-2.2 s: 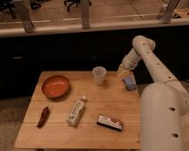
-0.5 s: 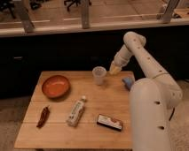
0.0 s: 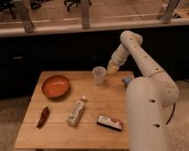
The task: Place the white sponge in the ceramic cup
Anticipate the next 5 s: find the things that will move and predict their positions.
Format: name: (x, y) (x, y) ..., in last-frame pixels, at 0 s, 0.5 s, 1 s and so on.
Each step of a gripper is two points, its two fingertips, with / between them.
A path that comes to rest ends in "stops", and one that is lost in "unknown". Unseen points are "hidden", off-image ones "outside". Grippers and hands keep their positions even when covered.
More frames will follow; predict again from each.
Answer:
robot's right gripper: (108, 74)/(108, 74) (110, 78)/(106, 71) (113, 80)/(107, 67) (116, 81)/(112, 68) (120, 84)/(116, 70) (122, 86)/(119, 71) (123, 85)/(121, 71) (125, 85)/(125, 71) (125, 85)/(127, 73) (126, 86)/(128, 74) (129, 87)/(131, 75)

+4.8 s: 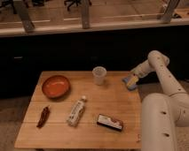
blue sponge: (130, 83) (130, 83) (130, 83) (130, 83) (131, 85) (132, 86) (131, 86) (130, 85) (128, 82) (127, 79) (124, 74)
robot's right gripper: (127, 86)/(130, 75) (132, 88)/(134, 77) (132, 91)/(133, 78) (131, 93)/(131, 81) (128, 92)/(127, 82) (127, 88)/(127, 86) (128, 87)/(127, 86) (127, 85)/(126, 85) (124, 83)/(124, 82) (123, 80)/(123, 79) (120, 75)/(120, 74)

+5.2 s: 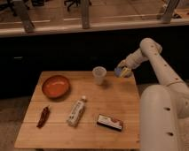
blue sponge: (123, 72) (120, 69) (118, 67) (115, 65) (112, 66) (109, 67) (107, 67) (104, 67) stops
robot's right gripper: (119, 73)/(118, 72) (116, 69)/(116, 68) (115, 67)/(114, 66) (111, 67)/(111, 66) (108, 69)/(108, 68) (106, 69)/(106, 68) (104, 69)/(104, 68) (101, 69)/(100, 68) stops

